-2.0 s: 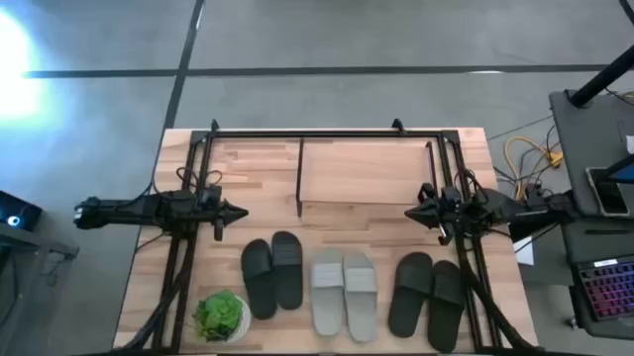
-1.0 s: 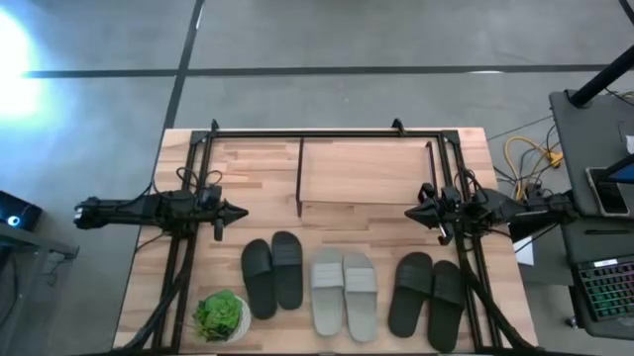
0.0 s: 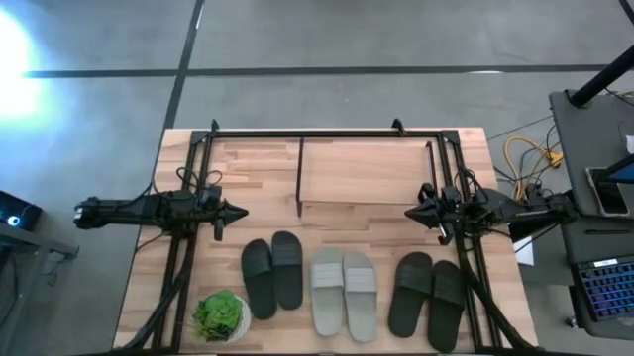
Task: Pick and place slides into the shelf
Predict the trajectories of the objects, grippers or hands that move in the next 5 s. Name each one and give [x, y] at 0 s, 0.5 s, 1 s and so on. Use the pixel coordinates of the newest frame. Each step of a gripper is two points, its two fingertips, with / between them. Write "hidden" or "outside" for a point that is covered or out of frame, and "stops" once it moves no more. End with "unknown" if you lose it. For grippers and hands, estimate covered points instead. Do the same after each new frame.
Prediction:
robot's right gripper: [405, 213]/[405, 213] [405, 213]/[405, 213] [418, 197]/[418, 197] [453, 172]/[453, 172] [392, 170]/[392, 170] [388, 185]/[388, 185] [393, 197]/[393, 197] [395, 234]/[395, 234] [422, 281]/[422, 281] [430, 313]/[430, 313] [424, 307]/[432, 298]

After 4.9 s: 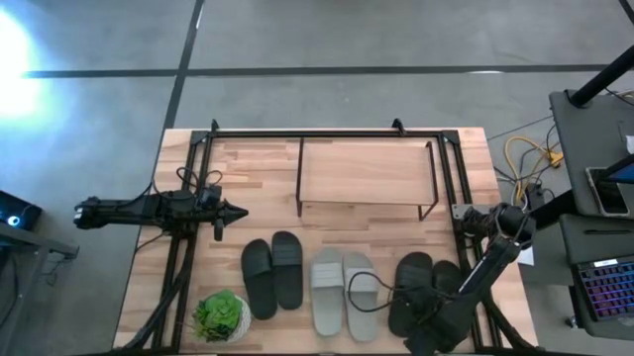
black slide sandal: [409, 294] [409, 294] [409, 294] [409, 294] [408, 287] [395, 288] [371, 258] [362, 187] [360, 174] [360, 168] [360, 168]
robot's right gripper: [424, 306]/[430, 301] [420, 298]/[427, 287] [408, 300]/[414, 289] [411, 285]/[417, 275] [414, 276]/[420, 267] [413, 266]/[413, 265] [369, 234]/[370, 234] [358, 169]/[358, 169] [360, 149]/[360, 148] [360, 147]/[360, 146] [361, 159]/[363, 149]

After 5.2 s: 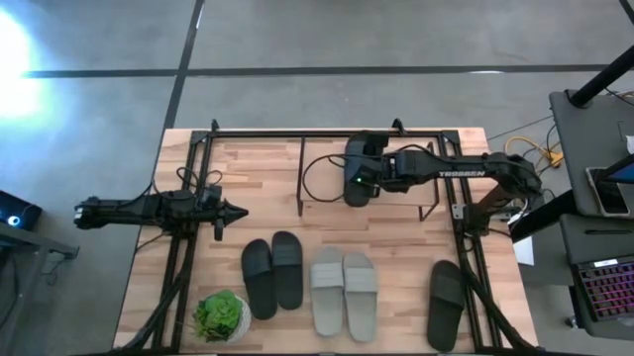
black slide sandal: [446, 307] [446, 307] [446, 307] [446, 307] [446, 307] [446, 307] [446, 307] [440, 299] [430, 296] [413, 267] [392, 223]
robot's right gripper: [361, 162]/[363, 151] [391, 206]/[393, 193] [425, 272]/[428, 259] [457, 295]/[462, 283] [453, 307]/[457, 295] [444, 306]/[449, 295] [443, 299]/[449, 289] [445, 280]/[449, 274] [444, 275]/[444, 275] [397, 256]/[397, 255] [391, 199]/[391, 198]

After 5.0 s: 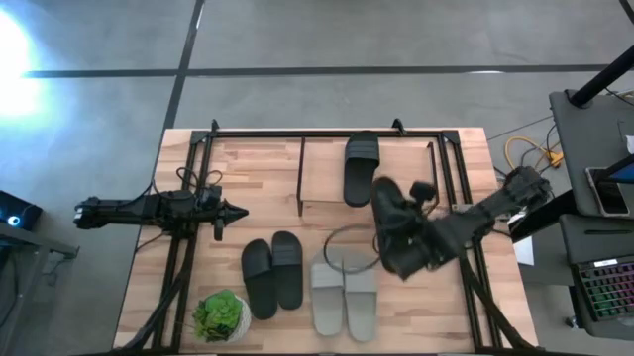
black slide sandal: [392, 223] [404, 179] [400, 168] [398, 171] stops
robot's right gripper: [391, 199]/[391, 198] [406, 156]/[407, 156] [400, 143]/[400, 143] [394, 150]/[395, 150] [392, 153]/[394, 147] [395, 152]/[399, 143] [400, 167]/[404, 158] [398, 162]/[403, 152] [402, 210]/[405, 201] [426, 191]/[426, 191] [429, 178]/[429, 178]

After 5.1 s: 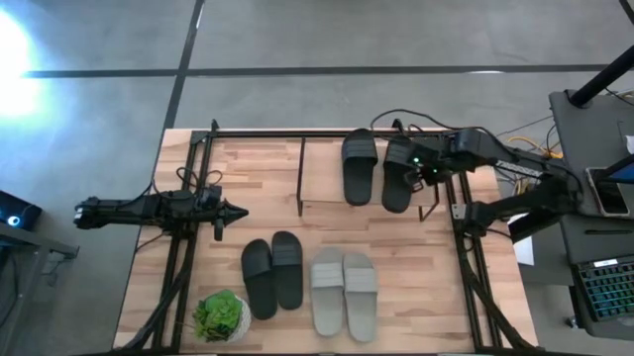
light gray slide sandal: [361, 296] [361, 296] [361, 296] [361, 296] [361, 296] [360, 296] [360, 295] [360, 295] [358, 284] [367, 269] [383, 250]
robot's right gripper: [427, 176]/[427, 176] [415, 166]/[415, 166] [415, 165]/[415, 165] [425, 178]/[425, 178] [405, 236]/[406, 233] [392, 284]/[394, 269] [370, 306]/[373, 292] [363, 294]/[367, 282] [363, 275]/[366, 264] [366, 257]/[366, 257] [390, 236]/[390, 236]

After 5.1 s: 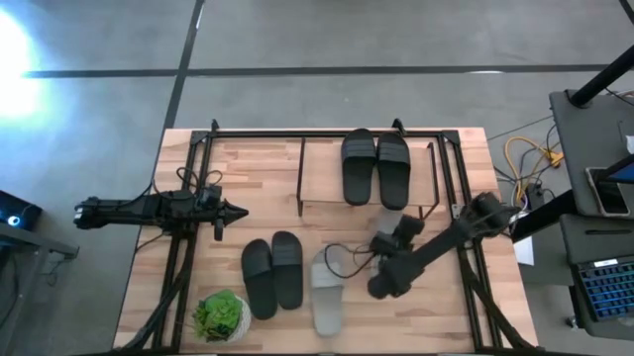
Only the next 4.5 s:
light gray slide sandal: [386, 246] [394, 241] [398, 241] [400, 244] [402, 246] [403, 246] [403, 246] [402, 244] [398, 227] [396, 221]
robot's right gripper: [397, 229]/[397, 228] [403, 219]/[403, 219] [410, 222]/[414, 214] [414, 234]/[418, 223] [414, 261]/[419, 249] [423, 298]/[424, 297] [430, 299]/[430, 299] [416, 288]/[416, 288] [401, 263]/[401, 263] [372, 291]/[372, 291]

